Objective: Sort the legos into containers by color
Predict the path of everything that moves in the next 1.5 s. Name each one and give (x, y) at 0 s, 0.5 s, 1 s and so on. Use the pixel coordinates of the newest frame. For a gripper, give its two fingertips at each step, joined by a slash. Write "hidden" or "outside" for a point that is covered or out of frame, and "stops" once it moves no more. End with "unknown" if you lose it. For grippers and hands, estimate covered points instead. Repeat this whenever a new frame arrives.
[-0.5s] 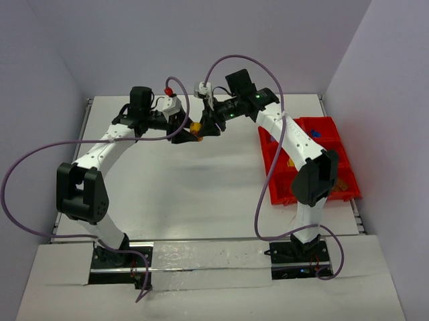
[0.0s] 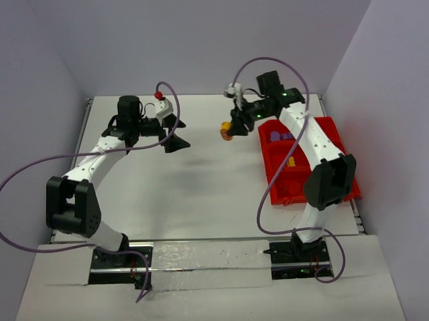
yellow and orange lego: (227, 130) (289, 151) (286, 149) (282, 161)
robot's left gripper: (186, 126)/(191, 144) (172, 119)/(185, 129) (159, 119)/(176, 123) (149, 120)/(168, 121)
robot's right gripper: (228, 134)/(229, 127) (290, 154)/(294, 149) (287, 151)/(291, 147) (280, 159)/(292, 147)

